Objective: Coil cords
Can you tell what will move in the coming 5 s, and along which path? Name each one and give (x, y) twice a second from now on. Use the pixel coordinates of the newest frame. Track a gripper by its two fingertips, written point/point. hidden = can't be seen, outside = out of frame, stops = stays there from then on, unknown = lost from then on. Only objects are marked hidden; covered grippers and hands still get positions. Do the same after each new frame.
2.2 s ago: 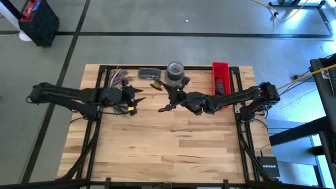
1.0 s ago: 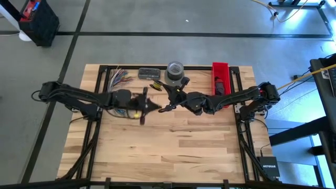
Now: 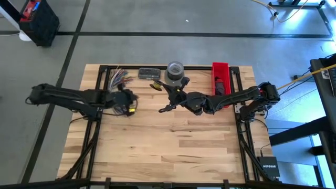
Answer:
robot's left gripper: (138, 96)/(138, 97) (143, 95)/(144, 100) (151, 90)/(152, 96) (155, 94)/(156, 95) (162, 107)/(162, 108) (144, 92)/(144, 92) (138, 88)/(138, 88) (151, 104)/(151, 108) (146, 89)/(148, 94) (158, 94)/(159, 99) (159, 92)/(161, 97)

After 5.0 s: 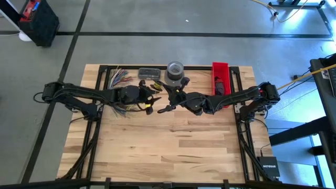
thin yellow wire: (141, 97) (142, 98) (143, 100) (140, 99) (139, 100) (144, 106) (135, 100) (130, 98) (133, 102) (134, 102) (135, 103)
robot's left gripper: (159, 93)/(161, 97) (161, 97)/(161, 97) (160, 111)/(160, 111) (132, 85)/(133, 85) (150, 99)/(150, 100) (160, 121)/(160, 121) (128, 88)/(128, 88) (117, 81)/(117, 81) (128, 90)/(128, 90) (134, 91)/(136, 93) (155, 103)/(156, 108)

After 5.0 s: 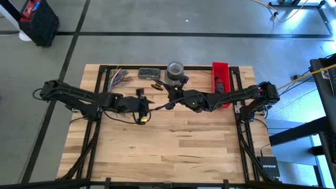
robot's left gripper: (154, 102)/(154, 108) (159, 91)/(160, 96) (163, 93)/(163, 95) (165, 103)/(165, 103) (138, 87)/(138, 87) (153, 102)/(153, 102) (157, 113)/(156, 113) (133, 93)/(133, 93) (149, 99)/(149, 100) (151, 103)/(152, 108) (140, 100)/(141, 106)

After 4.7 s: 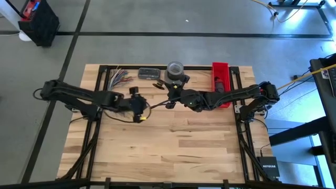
small black spool: (159, 85) (159, 85) (159, 86) (158, 86) (157, 86) (156, 86) (158, 85) (156, 85) (154, 85) (160, 82) (164, 80)
robot's left gripper: (147, 101)/(148, 106) (145, 92)/(147, 98) (154, 90)/(156, 95) (157, 91)/(159, 96) (160, 93)/(160, 93) (164, 104)/(164, 104) (149, 99)/(149, 100) (136, 85)/(136, 85) (163, 103)/(163, 103) (165, 114)/(165, 114) (133, 87)/(133, 87)
robot's right gripper: (165, 83)/(166, 83) (165, 84)/(165, 84) (165, 84)/(165, 84) (165, 84)/(165, 84) (164, 85)/(164, 85) (160, 86)/(160, 86) (166, 83)/(166, 82) (162, 84)/(162, 84) (162, 83)/(162, 83) (165, 81)/(165, 81) (171, 79)/(171, 79)

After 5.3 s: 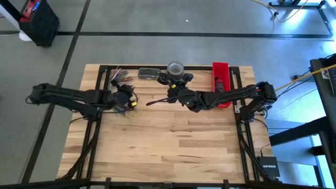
small black spool: (163, 79) (163, 79) (161, 81) (159, 83) (158, 84) (156, 84) (158, 83) (157, 84) (155, 94) (154, 95) (157, 89)
robot's left gripper: (134, 86)/(134, 87) (135, 96)/(137, 101) (151, 87)/(153, 92) (154, 84)/(156, 88) (154, 87)/(154, 87) (160, 96)/(160, 96) (155, 105)/(155, 105) (138, 83)/(139, 83) (142, 82)/(142, 83) (158, 98)/(158, 98) (160, 112)/(160, 112)
robot's right gripper: (171, 78)/(171, 78) (171, 78)/(171, 78) (167, 80)/(167, 80) (165, 82)/(165, 82) (165, 82)/(165, 82) (164, 81)/(164, 81) (165, 81)/(165, 81) (164, 81)/(164, 81) (162, 90)/(162, 90) (159, 92)/(159, 92) (164, 86)/(164, 86)

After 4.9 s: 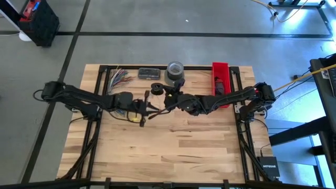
small black spool: (157, 89) (158, 89) (163, 93) (166, 99) (163, 105) stops
robot's left gripper: (162, 111)/(162, 111) (146, 110)/(146, 110) (135, 93)/(135, 94) (134, 89)/(137, 94) (134, 89)/(137, 94) (134, 89)/(137, 94) (136, 88)/(138, 93) (136, 88)/(138, 93) (135, 90)/(137, 94) (133, 99)/(134, 105) (131, 104)/(131, 109)
robot's right gripper: (163, 86)/(163, 86) (165, 86)/(165, 86) (168, 89)/(168, 89) (172, 96)/(172, 96) (169, 102)/(169, 101) (168, 105)/(167, 103) (173, 110)/(173, 104) (192, 107)/(192, 105) (202, 106)/(202, 106) stops

